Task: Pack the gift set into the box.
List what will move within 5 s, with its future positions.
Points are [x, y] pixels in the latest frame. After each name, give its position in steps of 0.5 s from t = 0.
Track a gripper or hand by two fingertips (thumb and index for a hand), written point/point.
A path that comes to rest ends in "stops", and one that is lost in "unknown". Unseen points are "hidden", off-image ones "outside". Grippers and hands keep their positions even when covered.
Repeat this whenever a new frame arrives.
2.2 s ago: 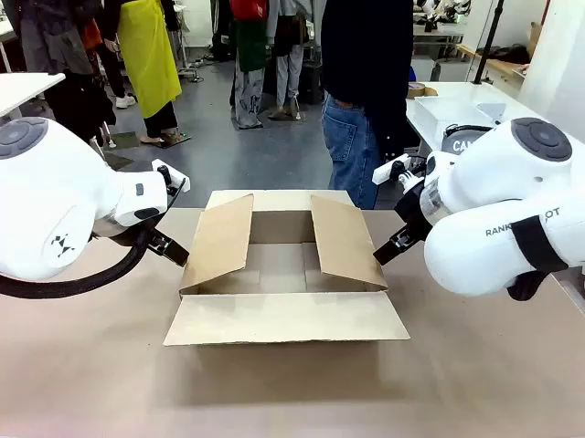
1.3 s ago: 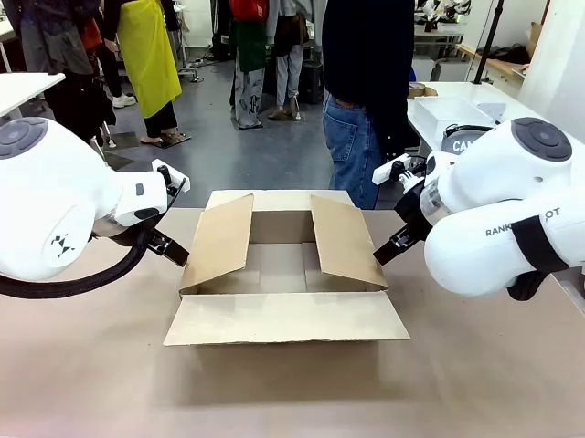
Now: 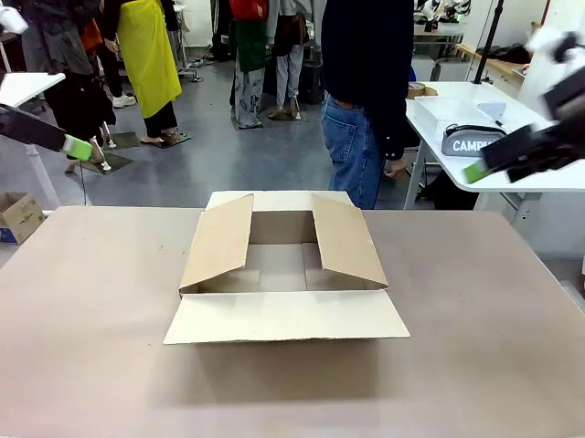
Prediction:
gray CAMPUS pencil case: [475, 141] [475, 141] [477, 140] [477, 132] [466, 106] [455, 116] [450, 121] stops
red and black pen: hidden [511, 140] [511, 140] [511, 140] [511, 140] hidden hidden hidden hidden [448, 105] [445, 109]
hand on the left: [398, 173]/[386, 176] [417, 125]/[406, 129] [453, 127]/[451, 131] [481, 121]/[484, 127] [474, 93]/[471, 103] [469, 106]/[465, 115] [467, 115]/[461, 122] [475, 119]/[472, 125] [501, 132]/[508, 138] [472, 112]/[470, 118] [455, 105]/[447, 110]
robot's left gripper: [86, 153]/[54, 140] outside outside outside [28, 162]/[47, 196] [119, 167]/[131, 200] [151, 169]/[145, 195] [277, 202]/[241, 216] [267, 191]/[228, 205] [254, 222]/[204, 218] [275, 230]/[228, 226]
robot's right gripper: [505, 178]/[465, 176] outside outside outside [542, 209]/[518, 177] [430, 233]/[397, 217] [438, 226]/[406, 208] stops

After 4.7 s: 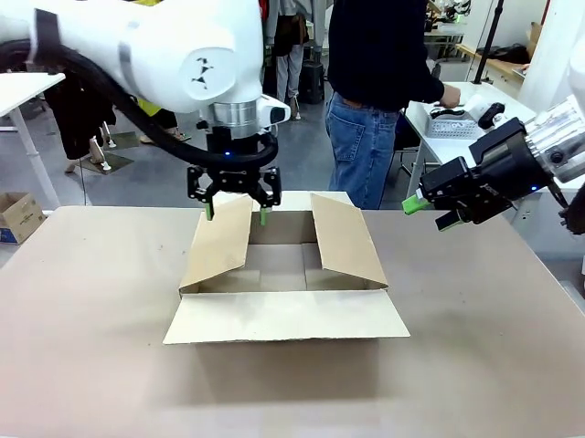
white marker with black cap: hidden hidden hidden hidden [492, 93] [442, 110] hidden hidden hidden hidden hidden
hand on the left: [457, 102]/[451, 108] [453, 106]/[445, 112] [486, 117]/[487, 121] [508, 116]/[514, 120] [504, 90]/[502, 97] [453, 109]/[450, 114] [475, 100]/[479, 100] [494, 100]/[507, 92] outside outside outside
robot's left gripper: [266, 222]/[217, 217] [272, 239]/[226, 234] [250, 240]/[204, 230] [219, 223]/[170, 215] [194, 217]/[143, 217] [162, 229]/[113, 245] [157, 232]/[115, 255] stops
robot's right gripper: [438, 227]/[405, 209] [437, 227]/[405, 209] [437, 227]/[405, 209] [438, 227]/[405, 209] [437, 227]/[405, 209] [437, 227]/[405, 209] [437, 227]/[405, 209] [437, 227]/[405, 209] [340, 203]/[301, 205] [356, 209]/[317, 210] [334, 218]/[291, 225]

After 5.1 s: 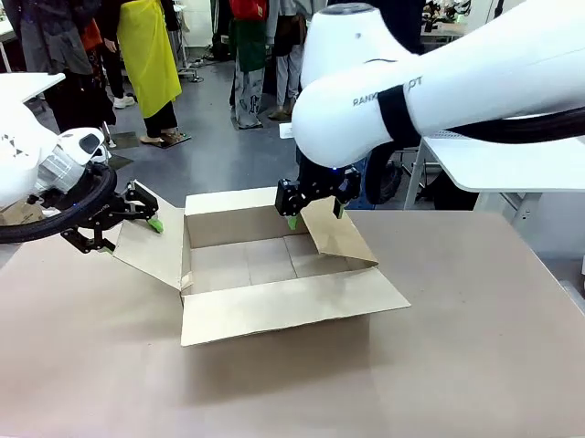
gray CAMPUS pencil case: hidden hidden hidden hidden hidden hidden [412, 90] [354, 109] [334, 119] [305, 110] [250, 116]
white perforated plastic basket: [448, 118] hidden hidden hidden [448, 118] hidden [418, 95] [375, 114] [360, 125] [335, 119] [283, 127]
small white box: hidden hidden hidden hidden hidden hidden [439, 88] [401, 110] [392, 122] [374, 118] [334, 126]
hand on the left: outside outside outside outside [462, 120]/[460, 135] outside [399, 84]/[399, 100] [331, 97]/[329, 119] [313, 107]/[308, 129] [284, 96]/[274, 116] [226, 98]/[211, 106]
hand on the right: outside outside outside outside outside outside [437, 73]/[452, 78] [413, 95]/[424, 101] [405, 109]/[414, 116] [388, 105]/[395, 115] [348, 108]/[353, 126]
robot's right gripper: [336, 217]/[293, 225] [325, 215]/[283, 226] [330, 224]/[290, 239] [348, 211]/[307, 226] [384, 190]/[339, 199] [415, 200]/[373, 201] [427, 220]/[387, 216] [422, 215]/[381, 211] stops

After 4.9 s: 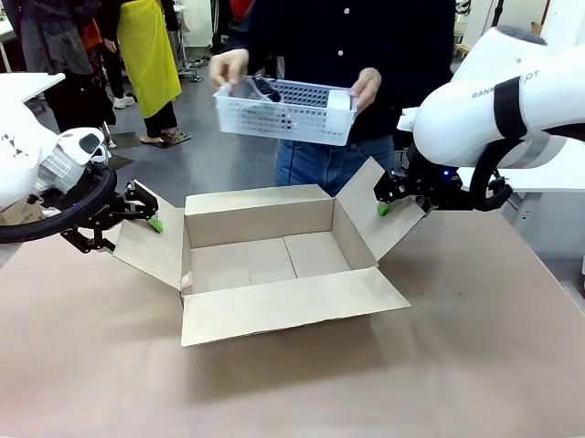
gray CAMPUS pencil case: [255, 99] [230, 184] [238, 255] [239, 257] [239, 257] [239, 257] [239, 257] [239, 257] [239, 257] [239, 257] hidden
white perforated plastic basket: [286, 110] [269, 195] [275, 249] [275, 253] [275, 253] [275, 253] [275, 253] [275, 253] [275, 253] [275, 253] hidden
small white box: [338, 110] [317, 186] [317, 240] [318, 244] [318, 244] [318, 244] [318, 244] [318, 244] hidden hidden hidden
hand on the left: [233, 81]/[218, 89] [199, 165]/[182, 178] [217, 228]/[194, 250] [261, 141]/[258, 158] outside outside [203, 183]/[189, 191] [192, 204]/[180, 225] [194, 237]/[177, 274] [192, 268]/[182, 309] [204, 266]/[194, 304]
hand on the right: [353, 93]/[356, 113] [330, 166]/[343, 177] [330, 217]/[345, 236] [301, 133]/[295, 149] [334, 166]/[334, 180] [341, 185]/[345, 197] [346, 179]/[356, 187] [343, 170]/[356, 193] [334, 186]/[346, 208] [324, 205]/[346, 215] [314, 208]/[294, 205]
robot's left gripper: [158, 230]/[118, 253] [158, 230]/[118, 253] [158, 230]/[118, 253] [158, 230]/[118, 253] [158, 230]/[118, 253] [40, 147]/[28, 198] outside outside stops
robot's right gripper: [422, 215]/[382, 211] [422, 215]/[382, 211] [422, 215]/[382, 211] [422, 215]/[382, 211] [422, 215]/[382, 211] [491, 147]/[464, 109] outside outside stops

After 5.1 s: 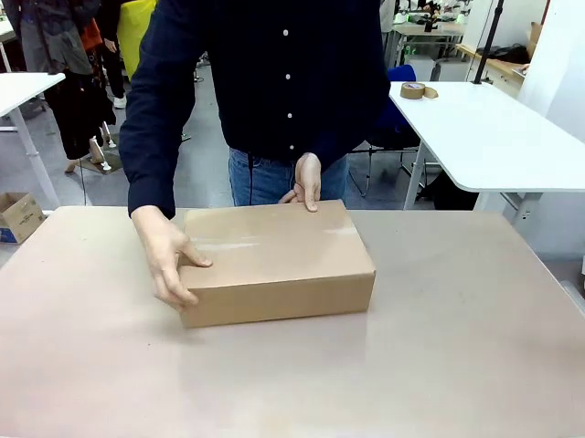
brown cardboard box: [276, 262] [291, 272] stops
hand on the left: [210, 264]/[197, 302] [243, 209]/[216, 233] [250, 207]/[221, 228] [256, 204]/[226, 224] [262, 203]/[229, 220] stops
hand on the right: [313, 210]/[280, 203] [333, 251]/[355, 260] [331, 234]/[352, 246] [329, 217]/[350, 233] [327, 203]/[348, 222] stops
robot's left gripper: outside outside outside outside [60, 158]/[113, 214] [72, 170]/[119, 212] [144, 243]/[169, 227] [147, 248]/[171, 230] [222, 235]/[229, 202] [253, 264]/[264, 228] [254, 261]/[258, 230]
robot's right gripper: outside outside outside [571, 228]/[563, 175] [399, 237]/[387, 210] [378, 233]/[370, 222] [352, 194]/[355, 210] [346, 204]/[350, 220] [320, 217]/[326, 240] [299, 210]/[298, 237] [302, 221]/[300, 245]

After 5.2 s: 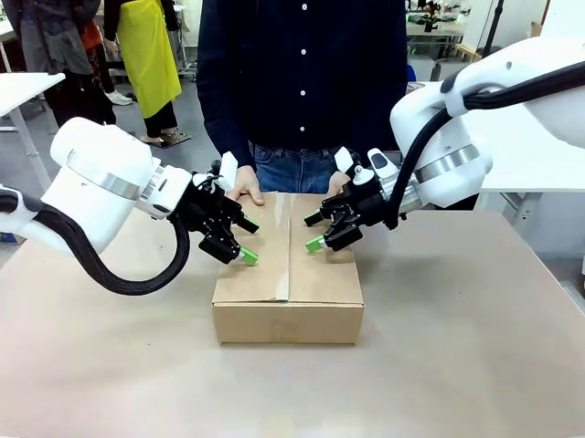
roll of brown packing tape: [412, 90] [412, 90] [412, 90] [412, 90] [412, 90] [412, 90] [397, 79] [353, 92] [330, 116] [324, 135] [315, 156]
hand on the left: [262, 203]/[229, 220] [262, 203]/[229, 220] [262, 203]/[229, 220] [253, 197]/[233, 206] [317, 186]/[301, 190] [351, 158]/[340, 164] [374, 97]/[375, 103] [350, 75]/[352, 88] [316, 85]/[313, 98] [304, 143]/[301, 151] [296, 236]/[293, 242]
hand on the right: [327, 203]/[348, 222] [327, 203]/[348, 222] [328, 204]/[348, 222] [330, 196]/[346, 203] [363, 151]/[367, 160] [404, 93]/[416, 89] [396, 75]/[411, 65] [355, 78]/[365, 80] [333, 92]/[338, 109] [325, 115]/[333, 132] [309, 147]/[322, 163]
robot's right gripper: [307, 225]/[308, 247] [322, 231]/[325, 252] [319, 237]/[322, 261] stops

